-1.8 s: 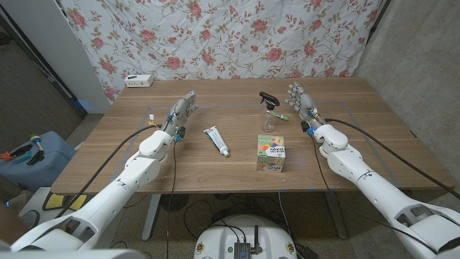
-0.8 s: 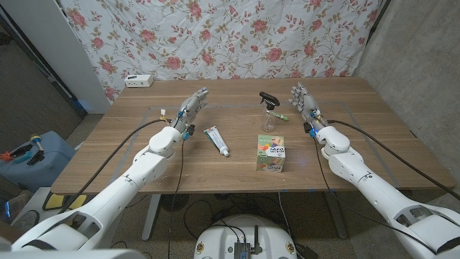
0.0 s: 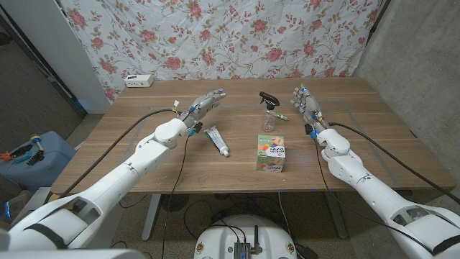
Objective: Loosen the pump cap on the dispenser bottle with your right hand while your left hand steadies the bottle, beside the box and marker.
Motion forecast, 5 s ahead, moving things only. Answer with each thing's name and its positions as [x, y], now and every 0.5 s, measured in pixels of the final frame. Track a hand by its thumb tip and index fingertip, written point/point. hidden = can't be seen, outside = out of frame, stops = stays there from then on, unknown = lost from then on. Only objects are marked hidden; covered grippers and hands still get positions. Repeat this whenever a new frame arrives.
left robot hand: [225, 95]/[221, 90] [234, 99]/[231, 92] [242, 102]/[240, 93] [248, 105]/[246, 94] [253, 107]/[251, 96] [256, 110]/[254, 98] [259, 113]/[258, 100] [261, 116]/[262, 103] [264, 118]/[265, 105] [266, 120]/[268, 107] [268, 121]/[271, 109]
right robot hand: [295, 104]/[302, 85] [296, 104]/[303, 84] [296, 104]/[304, 84] [297, 104]/[306, 85] [298, 105]/[306, 86] [299, 105]/[307, 87] [299, 106]/[307, 87] [300, 107]/[308, 88] [300, 108]/[309, 88] stops

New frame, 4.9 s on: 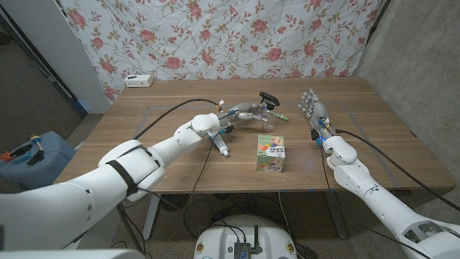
clear spray bottle with black trigger cap: [269, 113] [269, 113] [269, 113] [269, 113] [269, 112] [269, 111] [267, 108] [264, 106] [261, 105] [258, 105] [256, 106]
left robot hand: [268, 121]/[270, 109] [270, 122]/[272, 110] [270, 123]/[272, 112] [269, 122]/[272, 113] [269, 121]/[272, 113] [270, 121]/[271, 112] [269, 120]/[270, 110] [268, 118]/[267, 108] [265, 118]/[264, 108] [262, 118]/[261, 107] [261, 119]/[259, 108]
right robot hand: [302, 109]/[311, 89] [303, 109]/[312, 89] [303, 109]/[312, 90] [303, 109]/[313, 89] [303, 110]/[313, 90] [303, 109]/[312, 90] [301, 108]/[309, 89] [298, 105]/[305, 86] [294, 99]/[299, 82] [290, 96]/[292, 78] [287, 94]/[284, 78]

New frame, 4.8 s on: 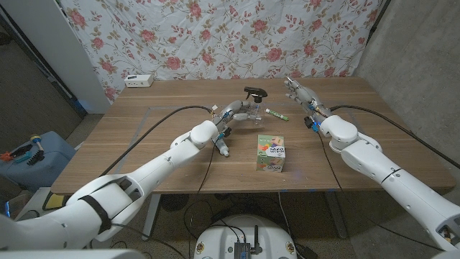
right robot hand: [288, 95]/[287, 77] [284, 94]/[278, 78] [275, 85]/[269, 80] [268, 86]/[263, 83] [264, 90]/[261, 85] [260, 94]/[260, 86] [257, 98]/[259, 87] [258, 99]/[257, 89] [259, 100]/[256, 90] stops

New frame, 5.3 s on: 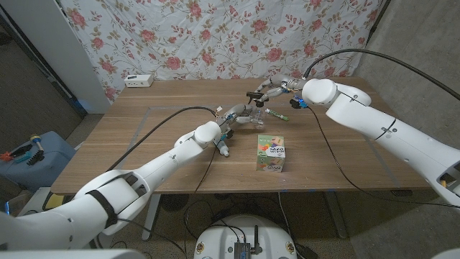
right robot hand: [260, 100]/[254, 92] [261, 99]/[254, 93] [263, 99]/[255, 93] [264, 97]/[255, 94] [265, 96]/[255, 95] [265, 95]/[256, 93] [265, 93]/[259, 89] [265, 90]/[263, 86] [262, 89]/[264, 83] [260, 90]/[265, 84] [258, 93]/[268, 86]

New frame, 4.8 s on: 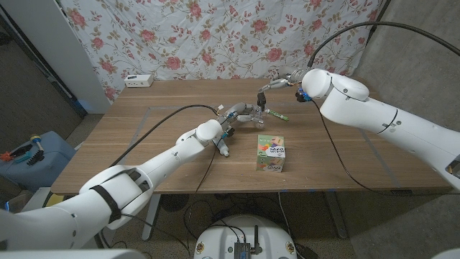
right robot hand: [259, 91]/[267, 86] [258, 94]/[270, 87] [259, 97]/[271, 88] [259, 99]/[272, 89] [260, 103]/[272, 91] [263, 102]/[272, 91] [267, 102]/[272, 91] [268, 101]/[271, 91] stops

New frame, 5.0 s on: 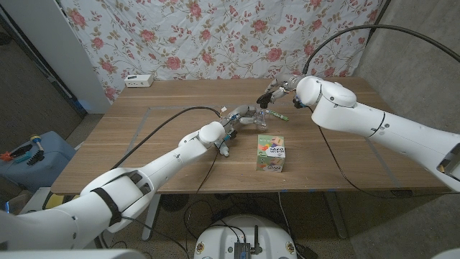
right robot hand: [272, 100]/[265, 91] [269, 97]/[268, 87] [267, 94]/[271, 84] [266, 91]/[275, 84] [265, 89]/[277, 84] [264, 91]/[278, 85] [262, 91]/[277, 86] [260, 90]/[276, 86] [259, 89]/[274, 86] [259, 90]/[274, 87] [259, 93]/[274, 89]

